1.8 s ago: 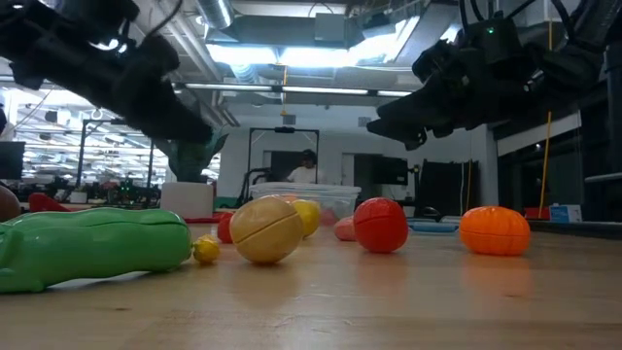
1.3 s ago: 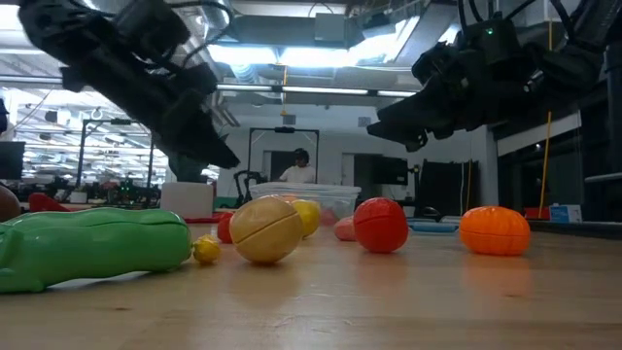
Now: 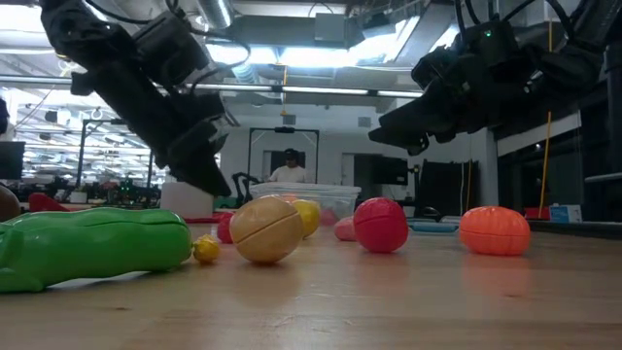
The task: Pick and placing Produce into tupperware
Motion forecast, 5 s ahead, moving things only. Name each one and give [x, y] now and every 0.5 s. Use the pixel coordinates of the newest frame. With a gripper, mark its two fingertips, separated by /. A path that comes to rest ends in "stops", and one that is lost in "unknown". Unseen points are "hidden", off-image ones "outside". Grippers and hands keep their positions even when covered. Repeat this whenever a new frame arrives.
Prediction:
small red toy produce piece: [223, 216] hidden hidden hidden hidden hidden hidden [213, 139] [220, 115] [217, 106] [217, 106]
robot's left gripper: [221, 195]/[229, 196] [224, 225]/[232, 230] [228, 224]/[237, 229] [227, 223]/[236, 228] [228, 228]/[233, 230] [226, 226]/[230, 228] [232, 180]/[235, 180] [219, 135]/[221, 133] [234, 114]/[233, 110] [227, 103]/[225, 97] [228, 104]/[226, 98]
robot's right gripper: [380, 123]/[369, 137] [381, 127]/[370, 141] [381, 128]/[370, 142] [382, 129]/[371, 142] [382, 129]/[371, 143] [382, 130]/[371, 143] [383, 132]/[372, 146] stops

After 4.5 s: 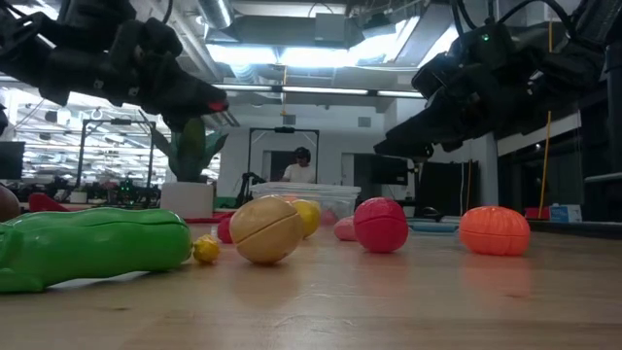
small red toy produce piece: [217, 106] [217, 106] [221, 117] [258, 129] [290, 158] [300, 176] hidden hidden hidden hidden hidden
robot's left gripper: [227, 103]/[225, 97] [228, 104]/[226, 98] [231, 116]/[232, 111] [267, 129]/[269, 126] [297, 162]/[301, 161] [306, 179]/[310, 178] [300, 183]/[306, 182] [304, 177]/[311, 176] [307, 145]/[312, 144] [271, 98]/[273, 92] [244, 100]/[245, 95]
robot's right gripper: [387, 137]/[374, 150] [386, 135]/[374, 148] [380, 139]/[371, 150] [379, 137]/[370, 148] [379, 137]/[370, 148] [381, 143]/[373, 154] [382, 143]/[373, 154] [382, 144]/[373, 154] [381, 143]/[372, 153] [382, 133]/[371, 145] [383, 118]/[373, 136]

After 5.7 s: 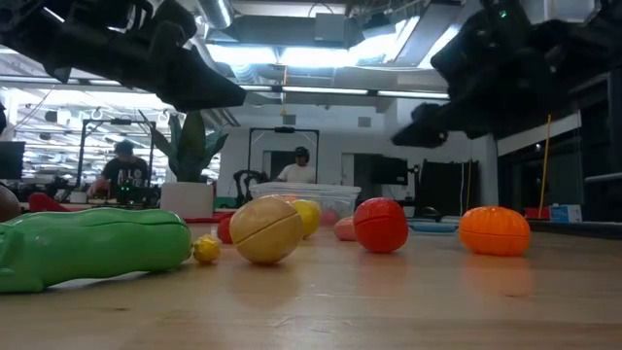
orange toy pumpkin: [495, 230] [495, 230] [495, 230] [495, 230] [495, 230] [503, 231] [525, 232] [525, 232] [523, 232] stops
robot's left gripper: [244, 100]/[245, 95] [243, 96]/[243, 89] [241, 90]/[240, 83] [241, 91]/[240, 83] [241, 91]/[240, 83] [240, 93]/[239, 86] [240, 93]/[239, 86] [240, 93]/[239, 86] [240, 93]/[239, 86] [239, 98]/[238, 91] [239, 98]/[238, 91]
robot's right gripper: [430, 126]/[395, 142] [502, 118]/[447, 133] [526, 77]/[468, 98] [524, 81]/[466, 102] [523, 83]/[472, 109] [525, 198]/[472, 191] [502, 235]/[465, 221] [553, 254]/[499, 243] [546, 256]/[500, 244] [541, 254]/[501, 244] [532, 251]/[505, 245]

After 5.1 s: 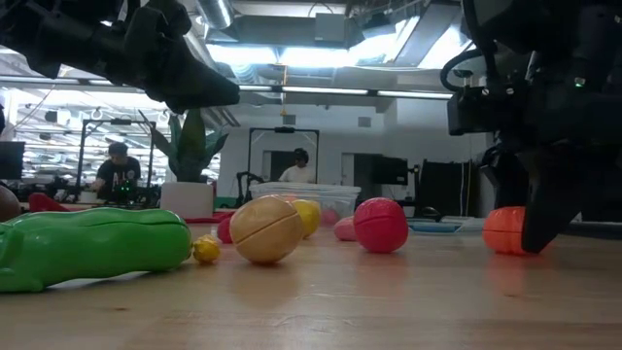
orange toy pumpkin: [518, 231] [459, 160] [419, 132] [413, 103] [394, 105] [370, 117] [339, 133] [323, 141] [319, 140] [317, 158] [316, 181]
robot's left gripper: [239, 98]/[238, 91] [238, 100]/[237, 93] [237, 102]/[236, 95] [238, 101]/[236, 95] [239, 99]/[237, 91] [239, 98]/[237, 92] [238, 100]/[236, 93] [235, 110]/[233, 104] stops
robot's right gripper: [530, 251]/[503, 245] [458, 166]/[446, 175] [409, 137]/[404, 147] [407, 91]/[395, 109] [399, 93]/[392, 109] [381, 104]/[381, 117] [327, 136]/[331, 145] [310, 148]/[316, 155] [309, 139]/[316, 146] [309, 154]/[316, 159] [304, 182]/[311, 186]

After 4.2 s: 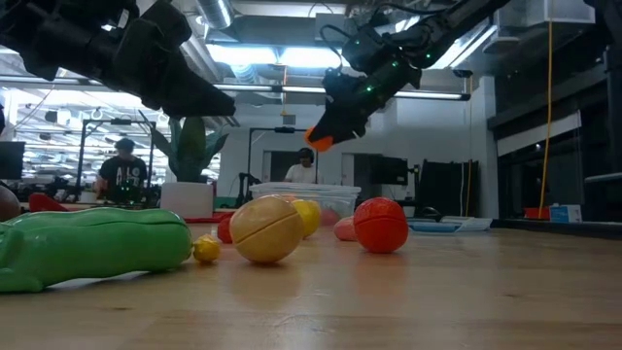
orange toy pumpkin: [319, 138] [316, 171] [315, 188] [315, 205] [315, 212] stops
robot's left gripper: [234, 110]/[233, 104] [234, 110]/[232, 105] [234, 112]/[232, 107] [233, 113]/[231, 108] [231, 118]/[229, 113] [231, 116]/[229, 112] [231, 116]/[229, 111] [233, 110]/[231, 104] [233, 106]/[228, 99] [230, 105]/[223, 95] [218, 139]/[209, 131]
robot's right gripper: [310, 140]/[316, 147] [306, 175]/[313, 179] [305, 193]/[313, 196] [307, 201]/[315, 204] [311, 193]/[319, 197] [315, 156]/[318, 168] [351, 124]/[348, 139] [378, 107]/[364, 120] [389, 82]/[364, 100] stops

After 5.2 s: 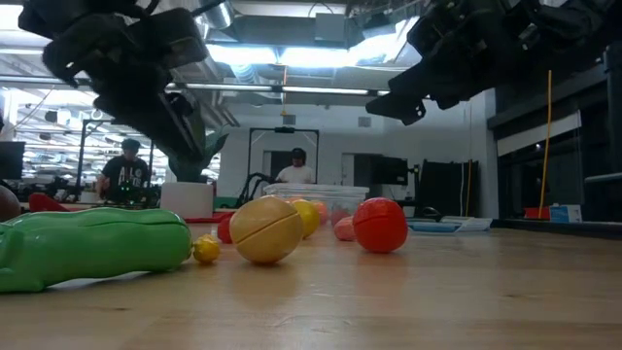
red toy strawberry: [230, 229] [230, 229] [230, 229] [230, 229] [230, 229] hidden hidden hidden [217, 158] [220, 149] [226, 128]
robot's left gripper: [201, 160]/[189, 154] [199, 164]/[188, 158] [211, 205]/[200, 205] [229, 237]/[217, 241] [235, 234]/[223, 237] [236, 244]/[227, 247] [232, 246]/[227, 248] [232, 205]/[228, 204] [226, 165]/[223, 163] [228, 168]/[226, 165] [237, 113]/[233, 108]

